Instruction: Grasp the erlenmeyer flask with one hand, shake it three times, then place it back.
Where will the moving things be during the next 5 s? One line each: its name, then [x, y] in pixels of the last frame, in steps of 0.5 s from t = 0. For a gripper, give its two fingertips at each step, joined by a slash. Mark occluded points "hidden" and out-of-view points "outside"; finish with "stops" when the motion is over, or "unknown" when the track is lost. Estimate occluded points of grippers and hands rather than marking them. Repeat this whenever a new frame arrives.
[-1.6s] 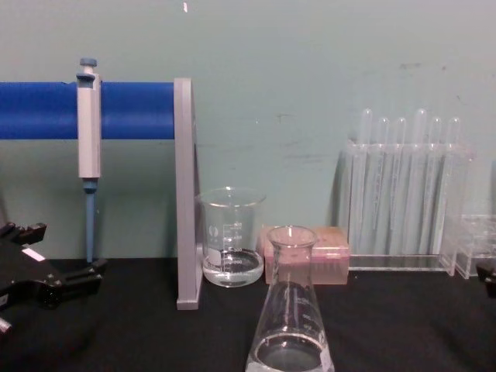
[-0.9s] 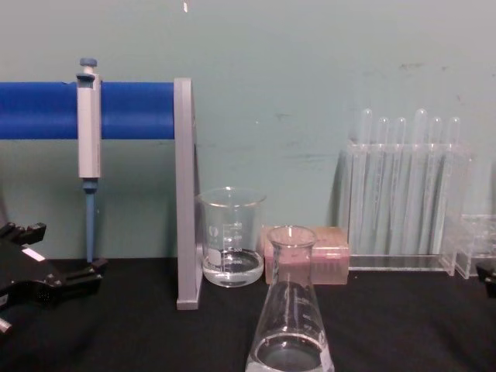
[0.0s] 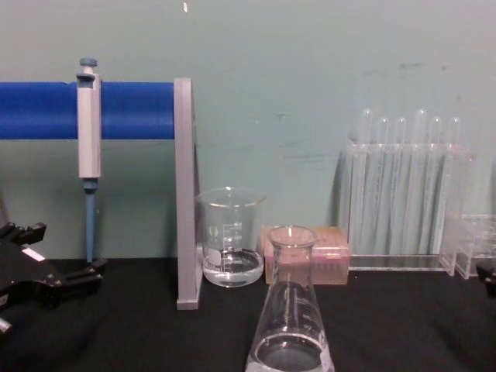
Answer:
right gripper: [480, 271]/[494, 242] [481, 282]/[494, 249] [477, 296]/[494, 259] [446, 312]/[482, 271] [402, 312]/[442, 270] [358, 305]/[396, 264] [319, 296]/[356, 255] [292, 290]/[328, 251] [274, 283]/[309, 245] [265, 276]/[301, 240] [264, 274]/[300, 239]

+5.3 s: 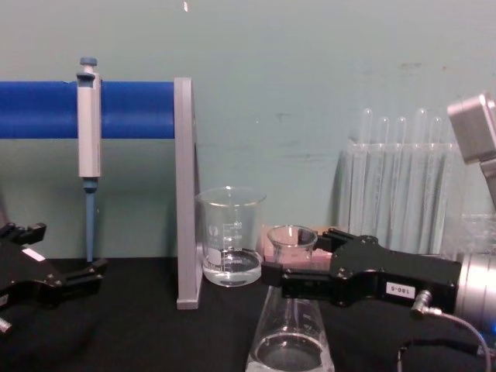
glass erlenmeyer flask: [291, 313] [291, 313] [291, 313] [292, 312] [290, 308] [290, 295] [300, 267] [317, 243] [317, 243] [286, 257] [263, 269]
right gripper: [264, 274]/[301, 239] [264, 274]/[301, 239] [269, 266]/[293, 244] [272, 264]/[291, 246] [272, 258]/[291, 241] [275, 241]/[294, 225] [288, 208]/[308, 194] [305, 183]/[327, 171] [304, 182]/[328, 170] [272, 193]/[295, 177] [248, 202]/[272, 184]

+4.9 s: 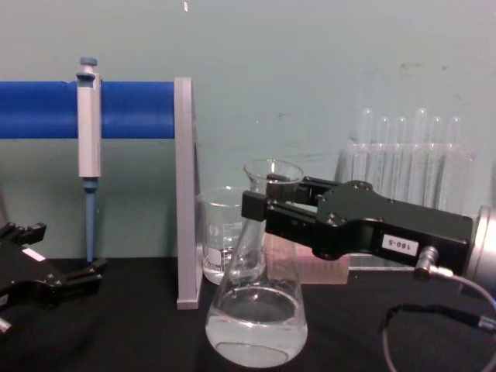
glass erlenmeyer flask: [261, 271] [272, 258] [345, 243] [419, 228] [399, 231] [357, 239] [330, 242] [326, 239] [322, 235] [389, 221] [399, 223]
right gripper: [245, 205]/[269, 186] [258, 194]/[282, 175] [333, 181]/[359, 167] [408, 168]/[435, 158] [389, 170]/[415, 159] [346, 176]/[371, 162] [318, 178]/[343, 163] [314, 175]/[339, 161] [309, 172]/[334, 158] [378, 161]/[405, 150] [389, 164]/[415, 152]

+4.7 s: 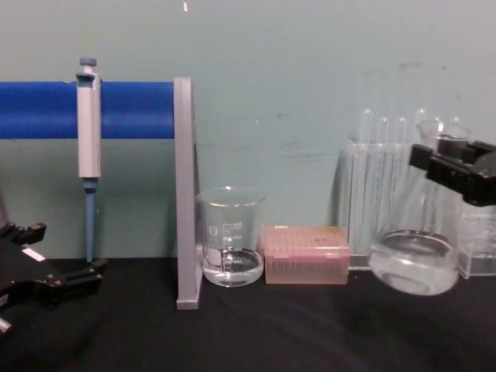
glass erlenmeyer flask: [423, 214] [383, 229] [343, 245] [308, 261] [306, 260] [312, 268] [318, 290] [318, 309] [318, 316] stops
right gripper: [413, 156]/[440, 146] [373, 169]/[399, 157] [332, 182]/[358, 168] [295, 195]/[319, 179] [292, 194]/[316, 178] [296, 203]/[320, 187] [302, 230]/[324, 213] [299, 255]/[320, 238] [298, 263]/[319, 247] [297, 268]/[319, 251] [297, 268]/[319, 252]

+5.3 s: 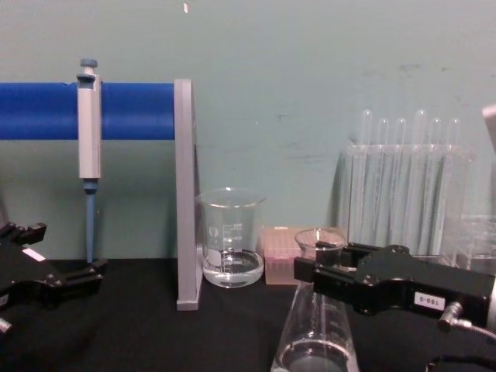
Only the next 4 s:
right gripper: [297, 268]/[319, 252] [294, 278]/[320, 258] [298, 284]/[329, 259] [303, 291]/[337, 261] [308, 297]/[346, 262] [366, 279]/[412, 251] [425, 260]/[478, 239] [430, 273]/[485, 253] [429, 277]/[484, 257]

